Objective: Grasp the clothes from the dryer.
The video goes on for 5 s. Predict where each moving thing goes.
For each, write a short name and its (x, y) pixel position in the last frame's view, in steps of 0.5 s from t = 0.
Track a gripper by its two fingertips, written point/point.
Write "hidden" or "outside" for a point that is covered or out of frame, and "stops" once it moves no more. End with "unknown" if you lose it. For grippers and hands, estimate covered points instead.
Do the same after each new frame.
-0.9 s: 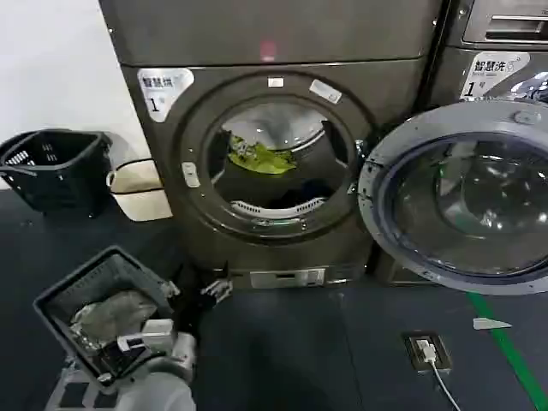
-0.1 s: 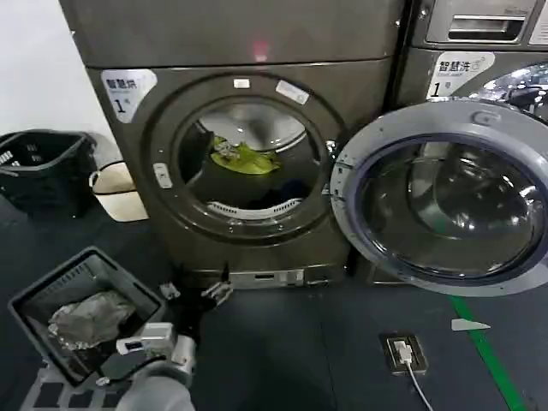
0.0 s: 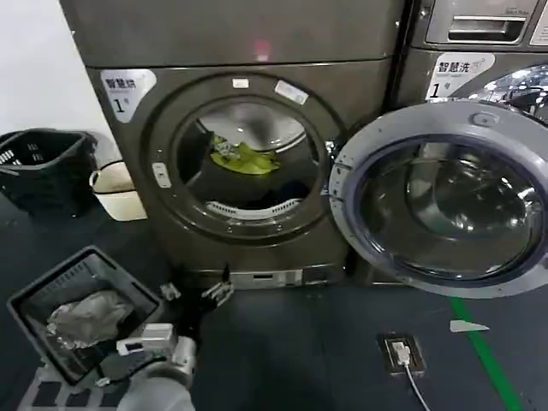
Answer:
dark blue garment: (280, 194) (263, 194) (254, 194) (250, 198) (251, 208) (250, 218) (249, 227) (247, 234) stops
robot gripper: (182, 265)/(227, 262) (183, 264)/(228, 262) (180, 261)/(226, 260) (177, 257)/(224, 257) (175, 255)/(222, 254) (177, 244)/(223, 242) (181, 229)/(224, 227) (186, 214)/(227, 213) (201, 195)/(234, 202) (210, 197)/(233, 212) (217, 219)/(231, 238)

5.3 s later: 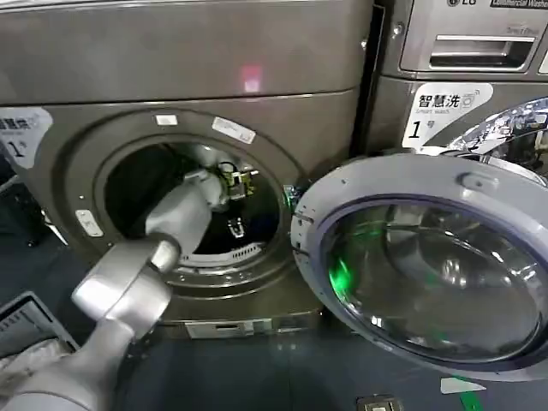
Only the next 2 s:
dark blue garment: (247, 234) (247, 234) (247, 234) (242, 213) (237, 197)
robot gripper: (227, 223)/(241, 241) (240, 229)/(249, 241) (243, 233)/(247, 237) (227, 192)/(232, 196) (213, 160)/(219, 163)

